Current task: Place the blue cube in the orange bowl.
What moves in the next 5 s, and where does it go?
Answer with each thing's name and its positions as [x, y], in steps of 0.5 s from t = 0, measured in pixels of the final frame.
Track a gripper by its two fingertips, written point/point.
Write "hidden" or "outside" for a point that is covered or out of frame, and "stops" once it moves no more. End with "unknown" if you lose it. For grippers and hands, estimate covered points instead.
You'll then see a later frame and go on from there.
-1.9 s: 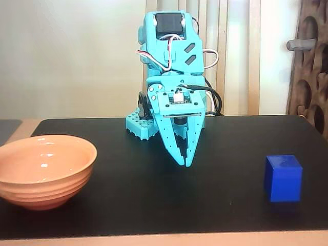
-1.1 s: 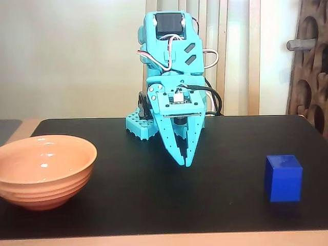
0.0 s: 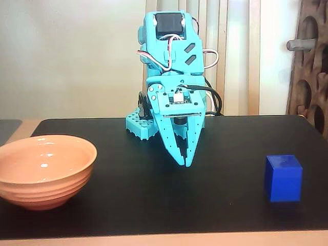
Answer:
gripper: [185, 166]/[185, 166] [185, 166]/[185, 166] [186, 168]/[145, 170] [186, 164]/[125, 168] [187, 164]/[125, 168] [189, 142]/[124, 146] [195, 113]/[127, 117] [209, 100]/[134, 105] [251, 110]/[181, 121] [287, 119]/[218, 135] [312, 131]/[244, 150]

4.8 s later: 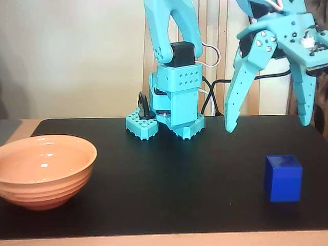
gripper: [304, 126]/[235, 145] [327, 138]/[260, 159] [327, 150]/[259, 172] [303, 156]/[238, 174] [309, 160]/[245, 180] [315, 161]/[251, 184] [311, 170]/[247, 192] [311, 178]/[247, 199] [304, 181]/[241, 201] [304, 182]/[241, 201] [304, 186]/[262, 198]

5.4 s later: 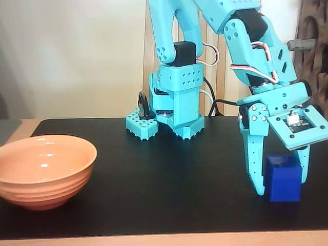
blue cube: [283, 178] [286, 178] [289, 176] [289, 176] [290, 176] [293, 175] [297, 154] [288, 131] [221, 112] [154, 93] [80, 89]
gripper: [304, 186]/[268, 197] [304, 186]/[275, 195] [305, 186]/[278, 194] [305, 186]/[278, 194] [305, 186]/[278, 194] [309, 185]/[283, 194] [318, 167]/[290, 178] [322, 139]/[293, 153] [286, 117]/[254, 133] [179, 110]/[145, 120] [86, 104]/[58, 104]

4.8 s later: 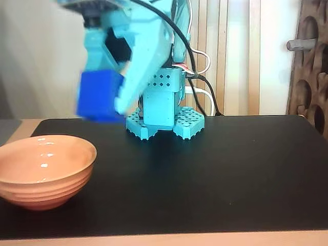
blue cube: [102, 96] [47, 78] [27, 87] [30, 116] [34, 145] [35, 160] [37, 164] [41, 166] [44, 168] stops
gripper: [119, 114]/[88, 117] [49, 91]/[25, 89] [26, 98]/[5, 92] [36, 139]/[13, 131] [46, 166]/[23, 159] [47, 180]/[24, 173] [42, 184]/[19, 176] [43, 185]/[17, 175] [45, 182]/[10, 169] [39, 156]/outside [61, 94]/[9, 86]

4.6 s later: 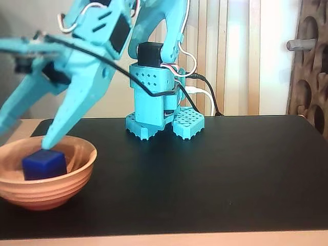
gripper: [43, 146]/outside [70, 87]/[16, 80] [140, 55]/[74, 53] [215, 58]/[149, 60] [203, 94]/[141, 96] [194, 133]/[137, 135] [188, 161]/[137, 163] [183, 167]/[136, 169] [181, 169]/[154, 170] [181, 166]/[181, 166] [181, 166]/[181, 166]

